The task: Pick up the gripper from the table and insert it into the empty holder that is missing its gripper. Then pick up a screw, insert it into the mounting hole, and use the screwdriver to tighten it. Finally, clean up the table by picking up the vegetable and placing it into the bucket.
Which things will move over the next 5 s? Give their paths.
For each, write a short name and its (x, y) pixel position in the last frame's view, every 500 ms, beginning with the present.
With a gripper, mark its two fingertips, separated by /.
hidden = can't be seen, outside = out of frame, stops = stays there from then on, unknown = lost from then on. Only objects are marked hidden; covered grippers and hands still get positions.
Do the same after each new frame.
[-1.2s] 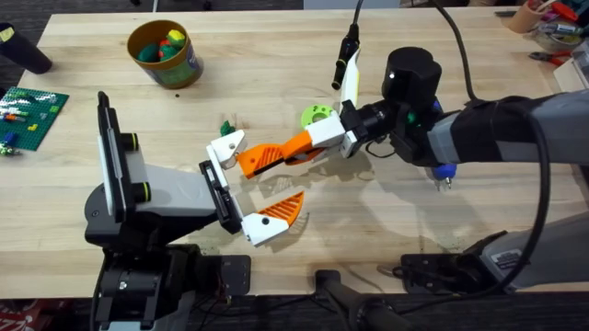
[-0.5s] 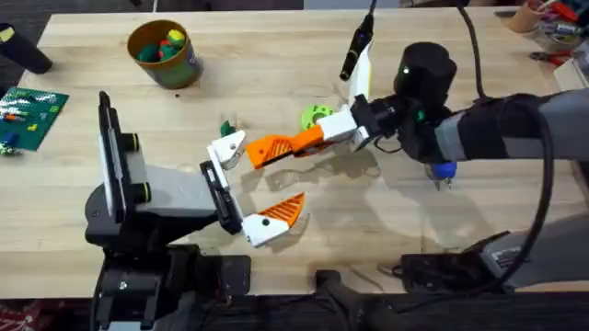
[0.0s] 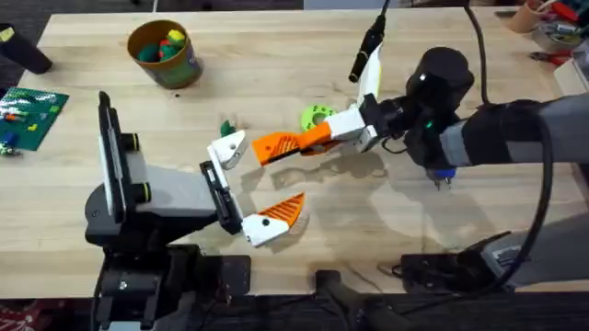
orange ribbed gripper finger: (277, 147) (273, 147) (269, 147) (264, 149) (258, 151) (255, 150) (251, 149) stops
robot's right gripper: (302, 144)/(302, 144) (295, 142)/(295, 142) (290, 144)/(290, 144) (288, 145)/(288, 145) (281, 148)/(281, 148) (274, 146)/(274, 146) (273, 147)/(273, 147) (267, 146)/(267, 146) stops

